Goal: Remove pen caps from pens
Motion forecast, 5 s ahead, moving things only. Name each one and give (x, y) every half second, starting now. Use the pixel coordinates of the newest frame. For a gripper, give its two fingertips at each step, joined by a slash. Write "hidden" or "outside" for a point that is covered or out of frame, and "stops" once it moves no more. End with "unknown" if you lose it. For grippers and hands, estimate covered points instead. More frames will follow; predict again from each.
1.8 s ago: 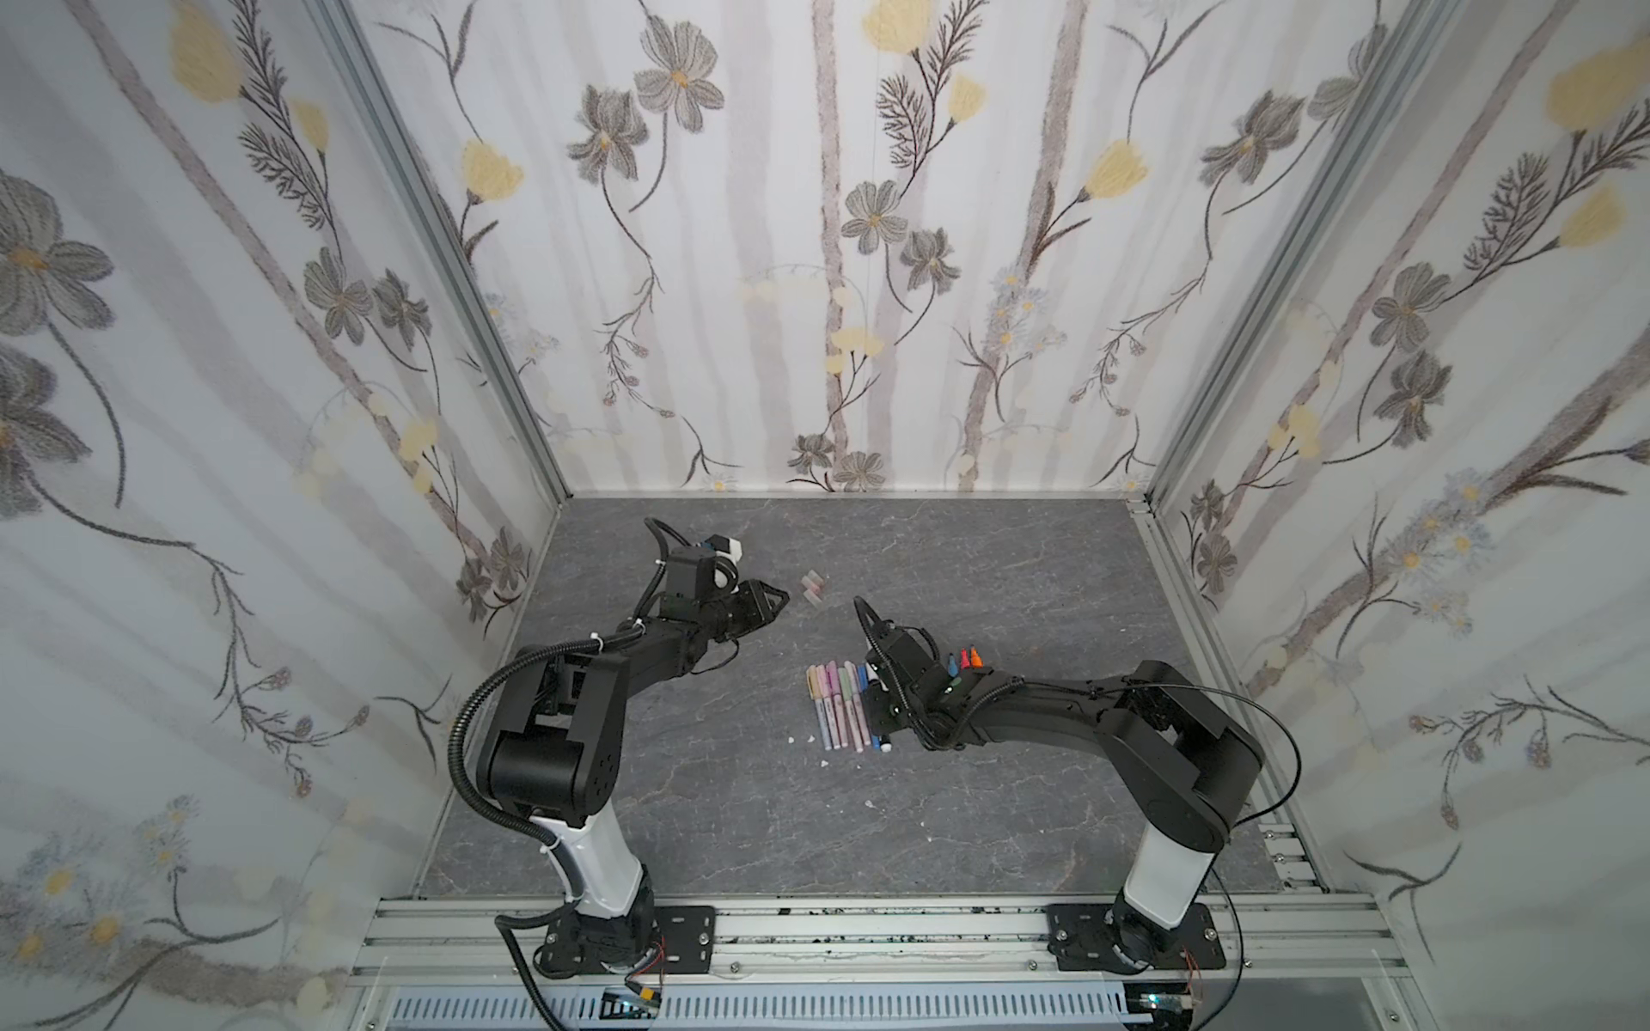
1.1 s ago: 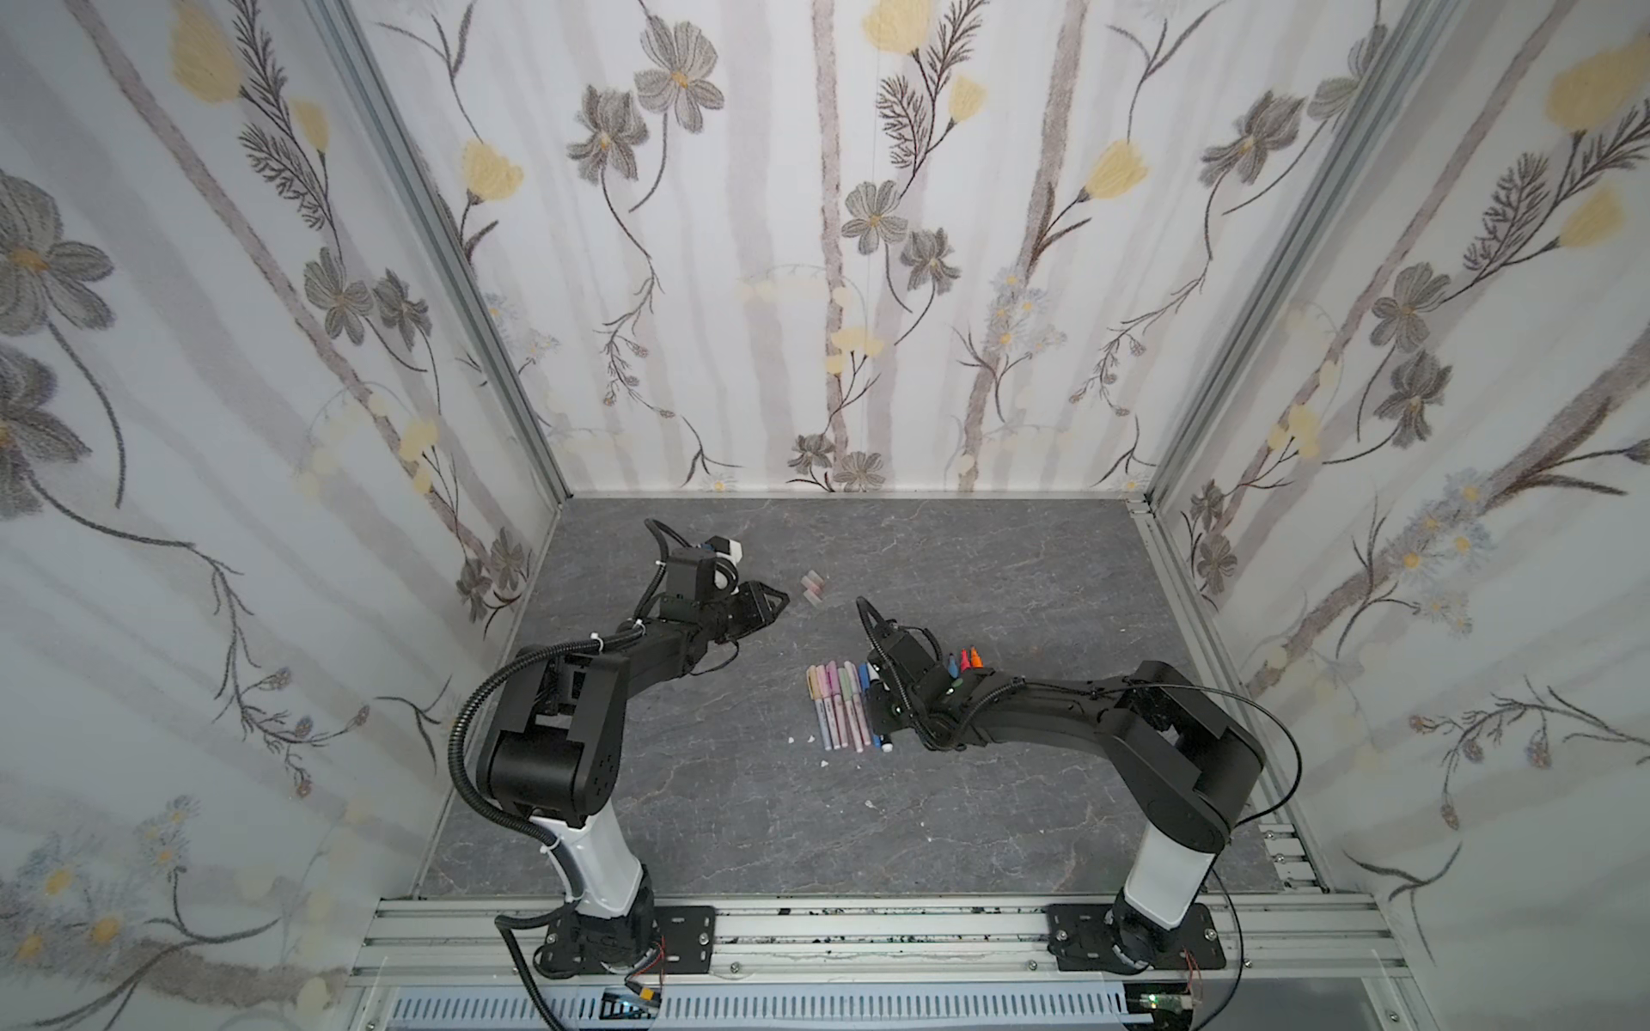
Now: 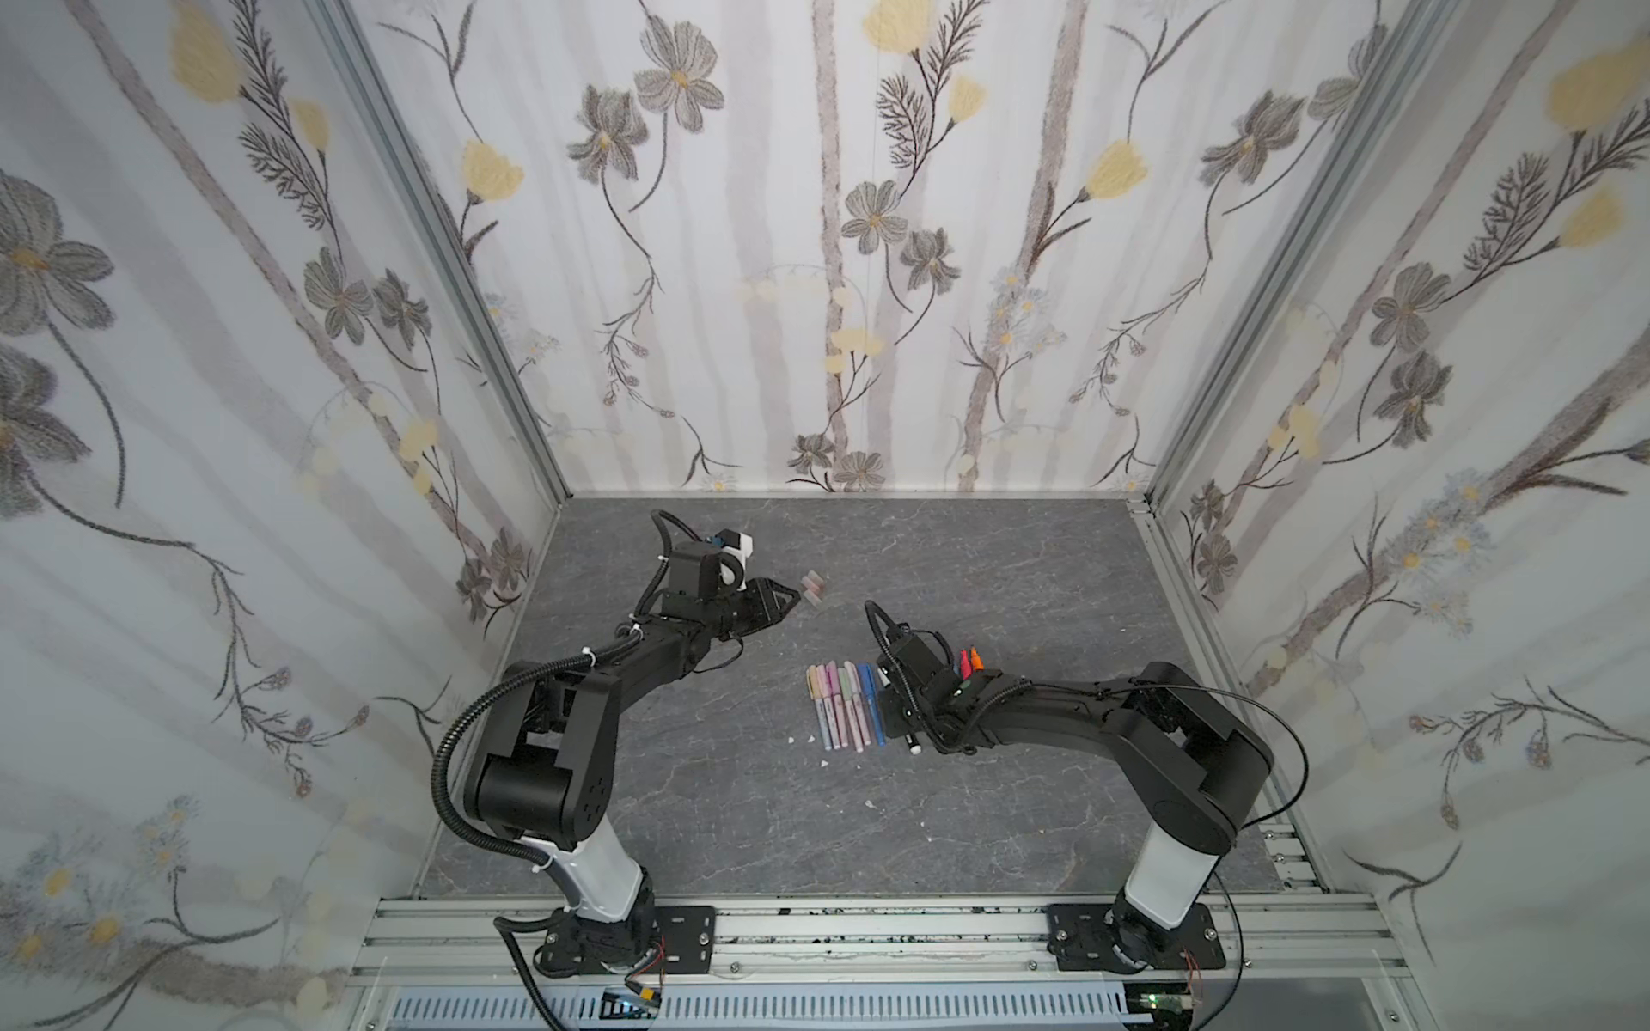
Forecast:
black marker body: (902, 714) (919, 671) (908, 661) (905, 662) (902, 665) (902, 662) (902, 660) (905, 664) (911, 690) (926, 686) (928, 686)
white marker cap: (884, 675) (908, 632) (891, 615) (887, 616) (890, 619) (890, 616) (892, 613) (890, 603) (849, 564) (786, 586) (773, 605)
robot's left gripper: (788, 603)/(800, 597) (845, 620)/(857, 616) (877, 627)/(889, 623) (885, 624)/(897, 619) (894, 617)/(897, 616) (895, 614)/(898, 613) (896, 612)/(899, 610) (897, 610)/(900, 609) (855, 555)/(858, 553) (787, 591)/(790, 589) (775, 608)/(778, 606)
robot's right gripper: (890, 695)/(894, 694) (913, 660)/(917, 659) (900, 644)/(903, 643) (895, 646)/(897, 645) (893, 648)/(896, 647) (888, 649)/(898, 646) (889, 649)/(893, 648) (894, 657)/(898, 655) (899, 692)/(903, 691) (919, 675)/(924, 675) (929, 673)/(935, 673)

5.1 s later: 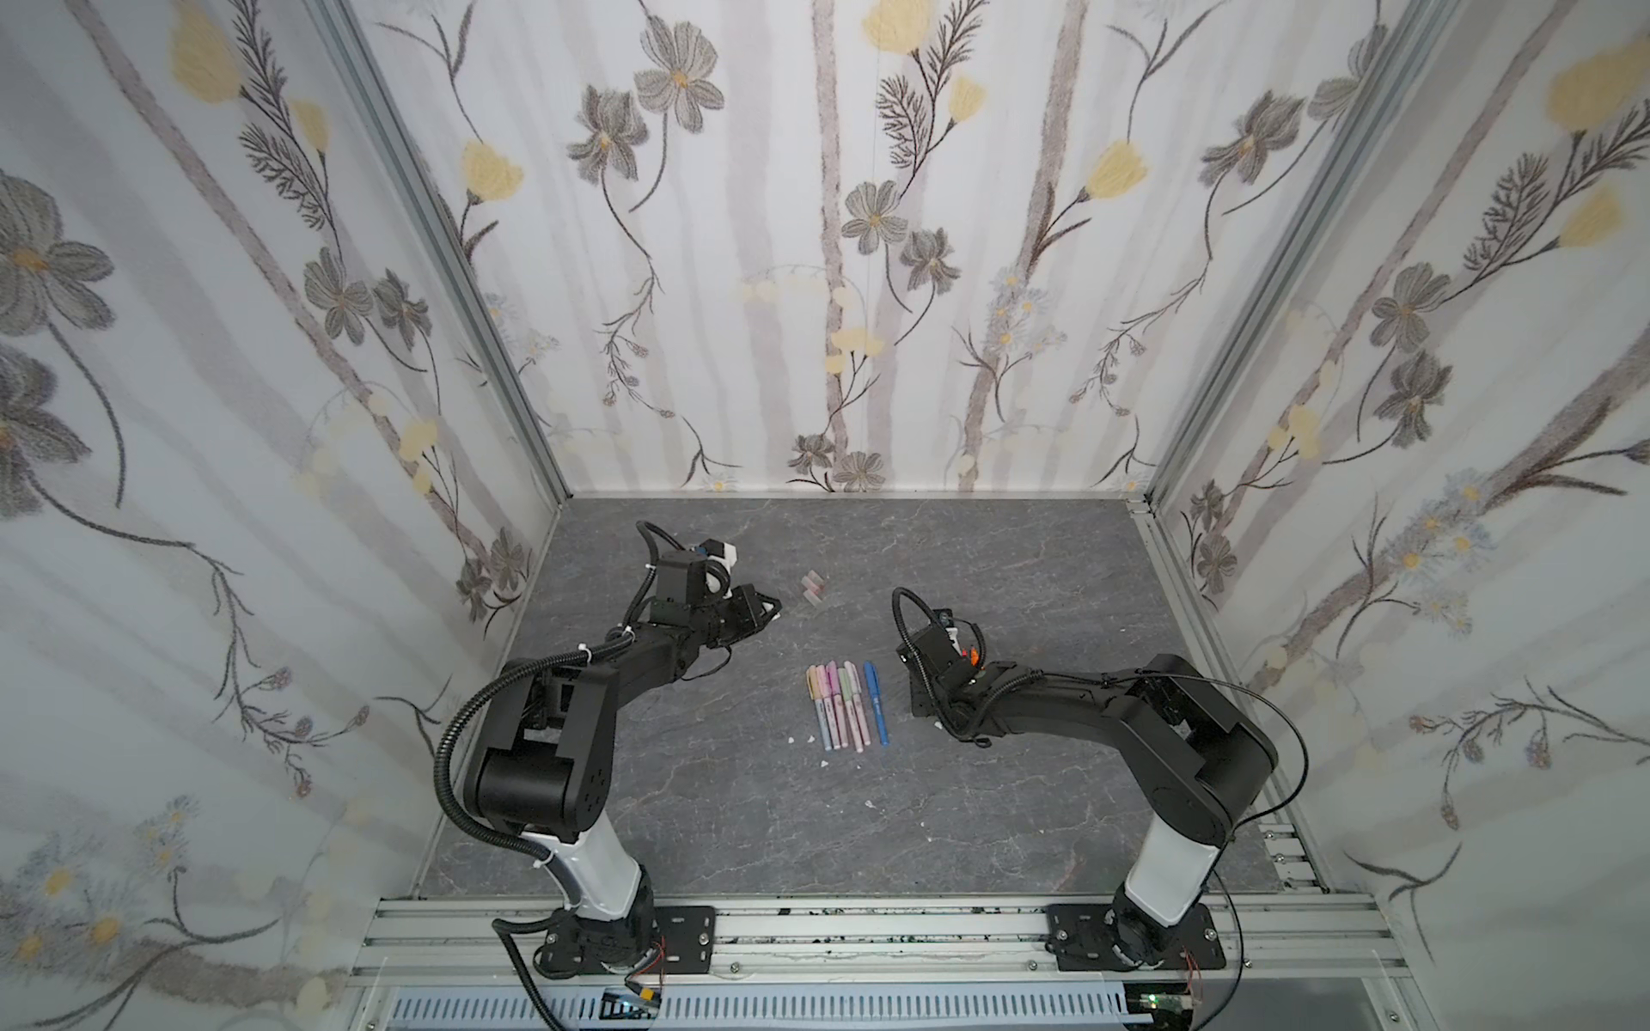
white marker cap: (771, 608) (774, 612) (782, 611) (795, 607) stops
robot's right gripper: (931, 673)/(938, 673) (932, 671)/(944, 671) (929, 649)/(943, 648) (932, 646)/(946, 645) (932, 646)/(946, 645) (933, 648)/(947, 647) (927, 654)/(941, 653) (887, 674)/(902, 671) (870, 692)/(884, 688) stops

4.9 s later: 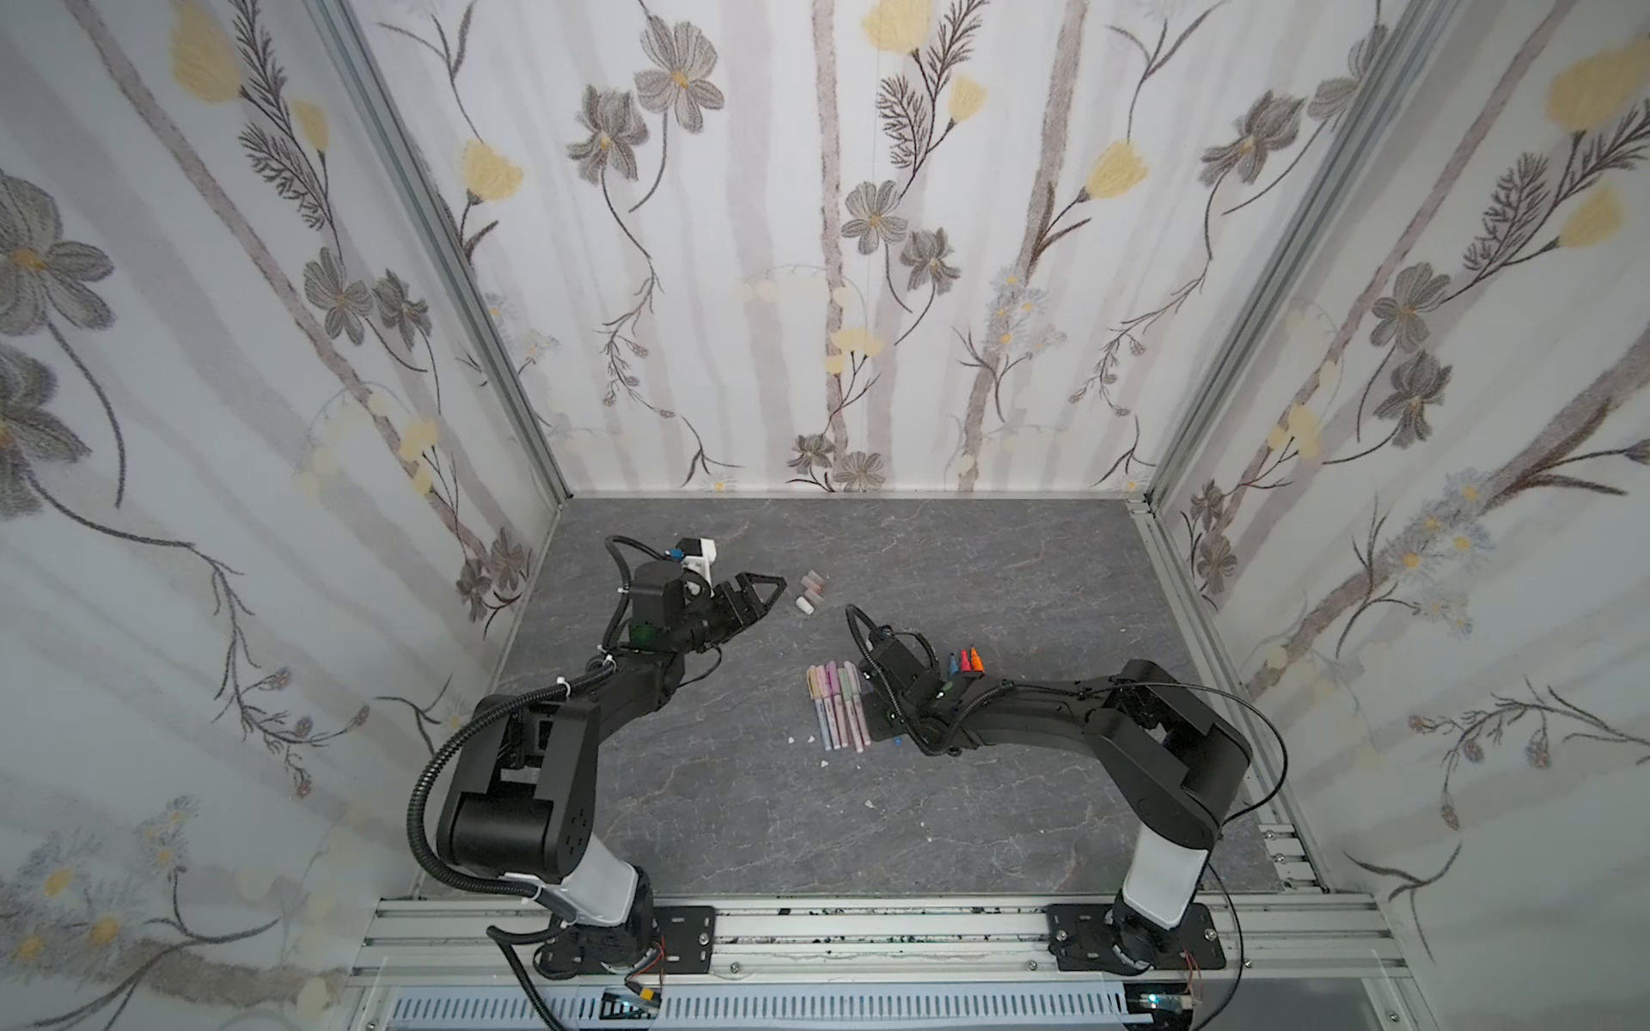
blue pen cap: hidden (884, 642) (879, 632) (877, 630) (876, 629) (876, 627) (870, 606) (828, 567) (779, 611) (774, 621) (778, 632)
robot's left gripper: (758, 603)/(784, 583) (817, 629)/(845, 617) (868, 632)/(887, 624) (883, 629)/(890, 626) (888, 625)/(889, 624) (889, 624)/(890, 623) (880, 585)/(882, 584) (835, 569)/(837, 568) (787, 609)/(789, 607) (783, 619)/(784, 618) (784, 629)/(785, 628)
robot's right gripper: (876, 697)/(879, 697) (892, 666)/(894, 665) (886, 652)/(887, 651) (885, 652)/(887, 652) (884, 650)/(888, 648) (882, 651)/(885, 650) (890, 661)/(892, 661) (903, 681)/(906, 681) (915, 676)/(917, 676) stops

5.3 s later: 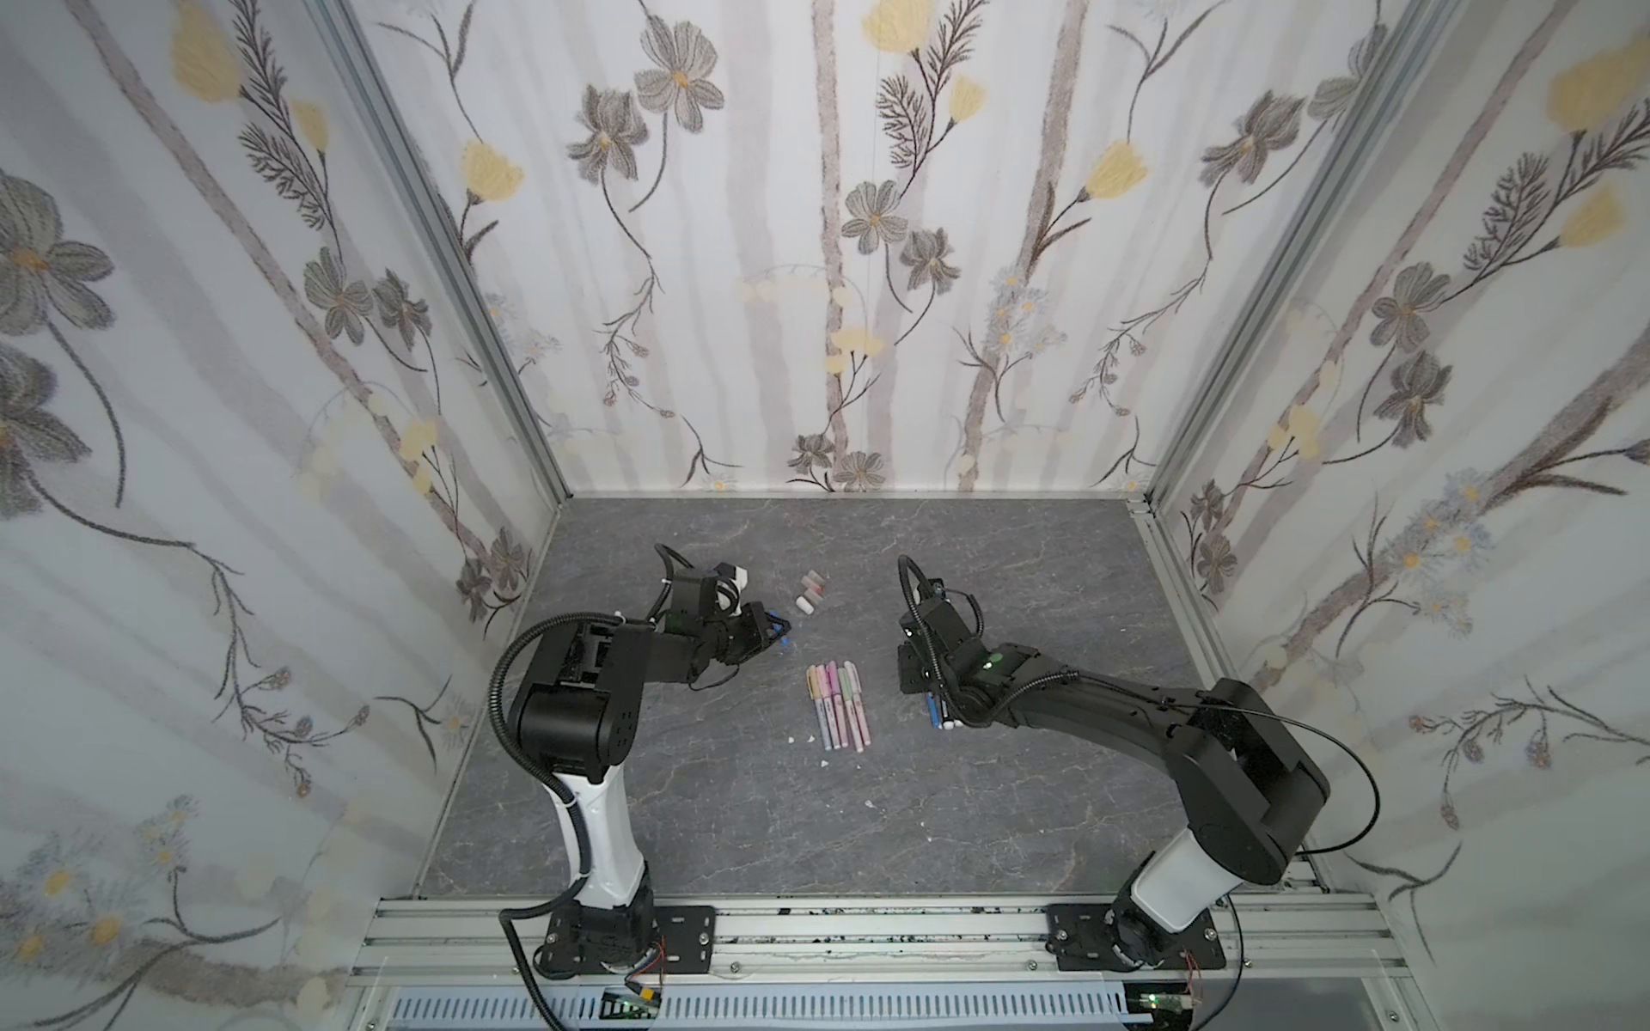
robot's right gripper: (907, 650)/(923, 648) (906, 648)/(922, 647) (904, 648)/(920, 646) (905, 652)/(922, 650) (886, 647)/(902, 645) (819, 626)/(840, 619) (797, 612)/(819, 605) stops

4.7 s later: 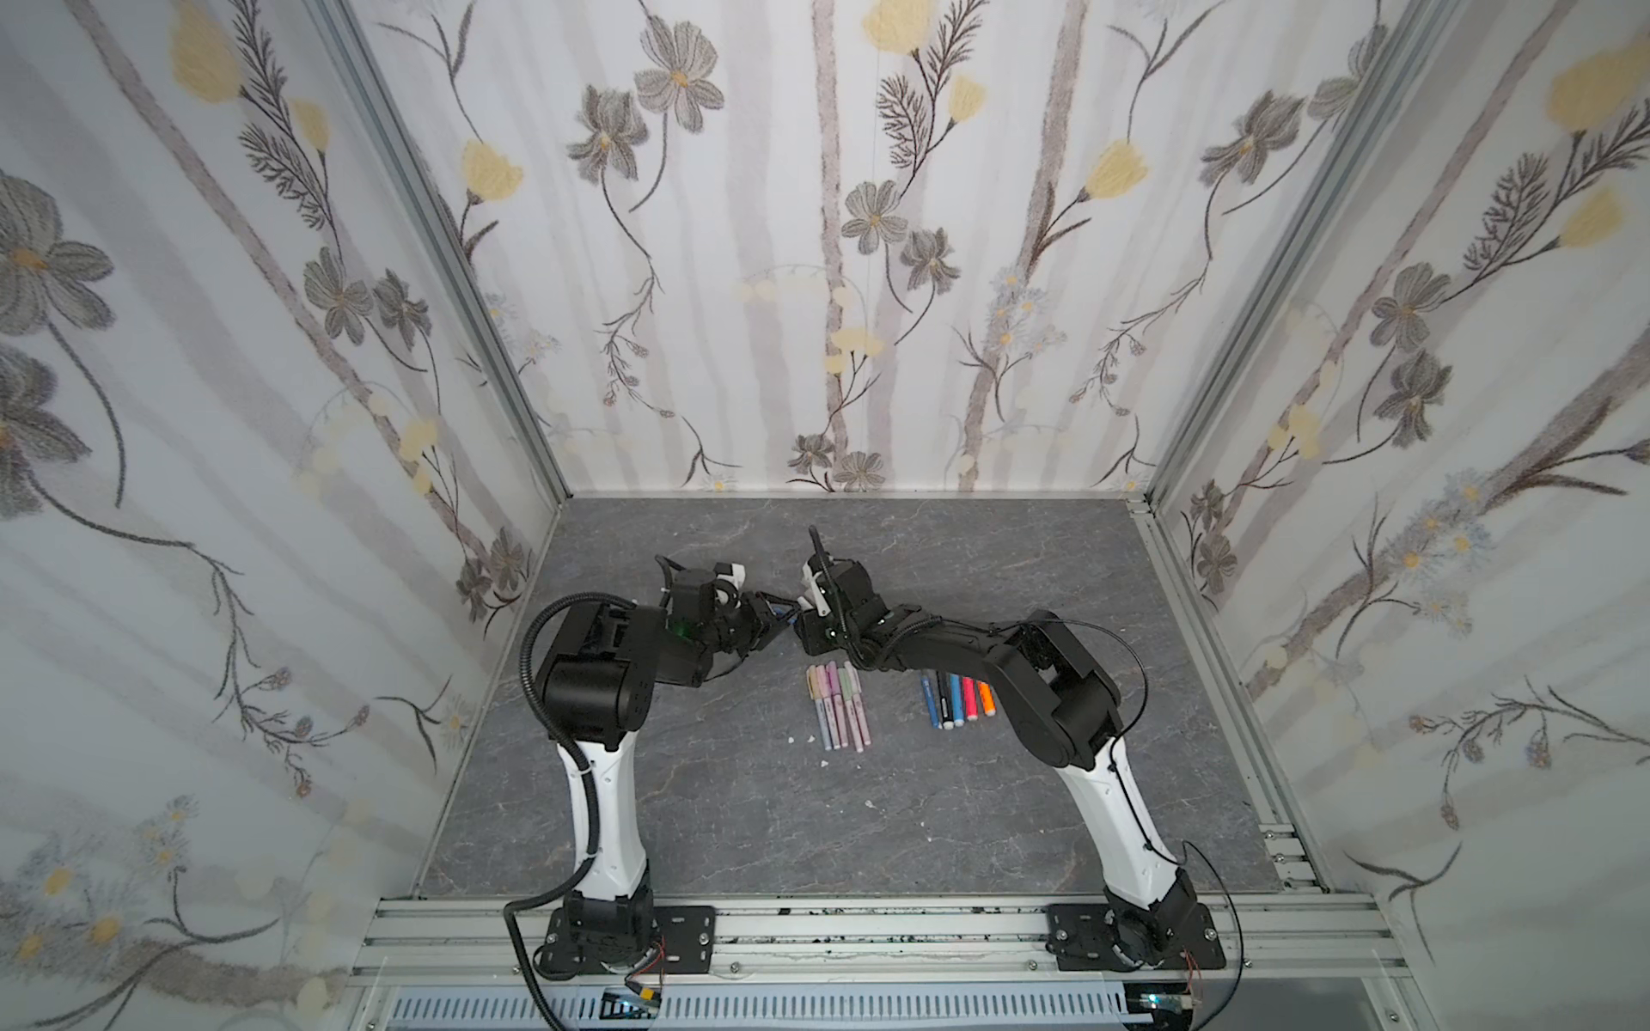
robot's left gripper: (791, 618)/(798, 606) (792, 624)/(799, 613) (791, 623)/(798, 611) (788, 623)/(795, 612) (780, 623)/(786, 611) (767, 614)/(774, 602) (750, 615)/(760, 603) (756, 606)/(766, 593) (773, 601)/(782, 589) (768, 595)/(777, 583) (742, 598)/(755, 587)
robot's right gripper: (793, 615)/(815, 608) (798, 611)/(819, 605) (790, 615)/(811, 609) (785, 616)/(806, 610) (786, 608)/(808, 604) (792, 603)/(814, 598) (814, 601)/(837, 594) (832, 616)/(855, 610) (839, 618)/(862, 612) (844, 624)/(867, 618) (853, 662)/(875, 655)

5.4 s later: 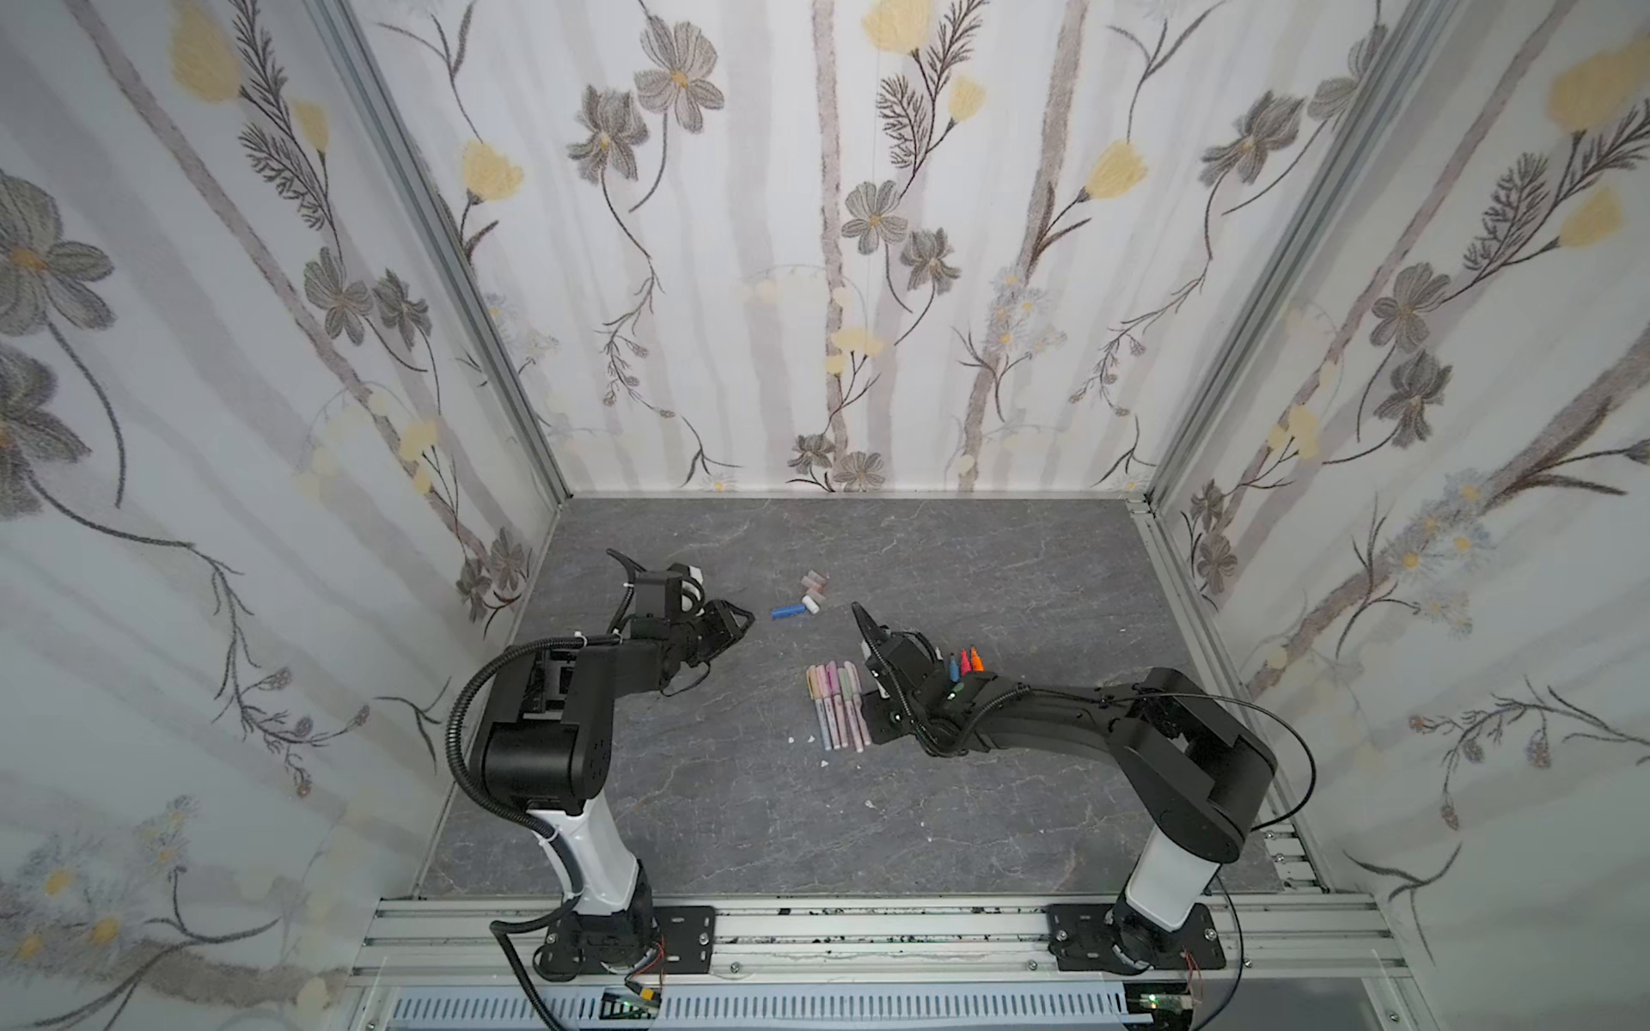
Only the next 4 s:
robot's left gripper: (739, 628)/(753, 618) (770, 628)/(781, 619) (772, 613)/(784, 603) (775, 601)/(786, 591) (776, 605)/(787, 596) (786, 607)/(796, 598) (788, 616)/(798, 607) (792, 619)/(803, 609) (777, 618)/(789, 609)

